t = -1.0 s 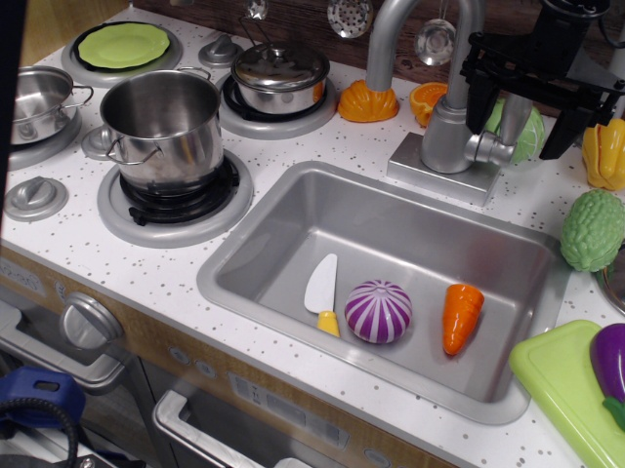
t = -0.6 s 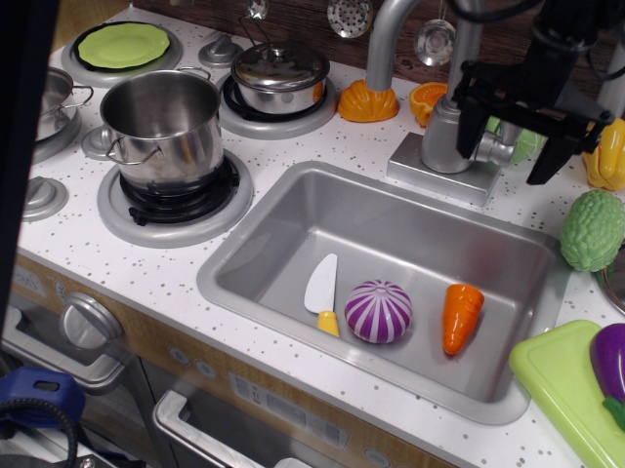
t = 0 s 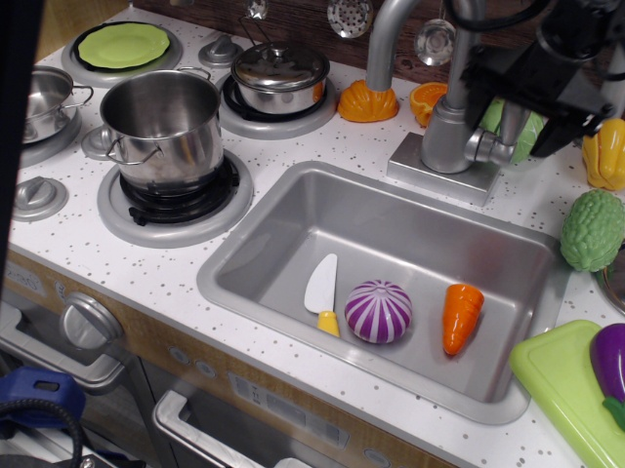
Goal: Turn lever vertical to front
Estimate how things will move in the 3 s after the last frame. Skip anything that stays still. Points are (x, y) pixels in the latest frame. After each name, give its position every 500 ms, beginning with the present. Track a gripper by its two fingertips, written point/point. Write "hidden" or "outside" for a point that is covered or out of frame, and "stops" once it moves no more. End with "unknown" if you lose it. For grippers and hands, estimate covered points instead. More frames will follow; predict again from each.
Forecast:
grey faucet lever: (509, 128) (509, 128) (509, 128) (507, 129) (506, 136) (503, 144) (499, 157)
black robot gripper: (471, 128)/(536, 156) (478, 111)/(541, 141) (471, 98)/(529, 127) (493, 110)/(528, 124) (489, 128)/(525, 139) (484, 142)/(521, 150) (477, 170)/(514, 178)

